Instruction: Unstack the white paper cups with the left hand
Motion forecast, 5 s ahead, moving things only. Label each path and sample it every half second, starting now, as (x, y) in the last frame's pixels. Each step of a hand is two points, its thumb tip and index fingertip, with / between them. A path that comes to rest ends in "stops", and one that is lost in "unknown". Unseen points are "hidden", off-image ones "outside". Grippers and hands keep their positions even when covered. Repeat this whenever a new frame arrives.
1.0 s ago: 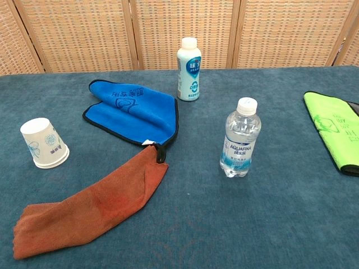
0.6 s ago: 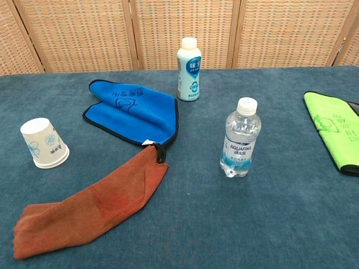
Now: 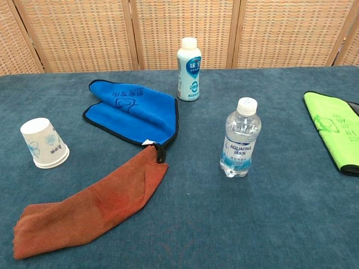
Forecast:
white paper cup with floral print: (44, 142) (44, 142) (44, 142) (44, 142) (44, 142) (44, 142) (44, 142) (45, 142) (43, 130) (35, 115) (15, 75)
white paper cup with floral print: (46, 145) (46, 145) (46, 145) (46, 145) (46, 145) (46, 145) (46, 145) (46, 145) (44, 133) (49, 139) (49, 141)
left robot hand: outside outside (4, 120)/(27, 91) (17, 129)/(38, 104) (22, 133)/(40, 109) (25, 135)/(41, 113) (29, 135)/(42, 116) (30, 136)/(42, 118) (27, 124)/(38, 105) (18, 108)/(29, 88) outside

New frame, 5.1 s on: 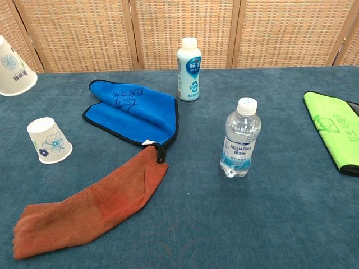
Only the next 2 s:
white paper cup with floral print: (11, 66) hidden (0, 133) (8, 142) (8, 142)
left robot hand: outside outside outside (0, 127)/(2, 100) (0, 101)/(2, 65)

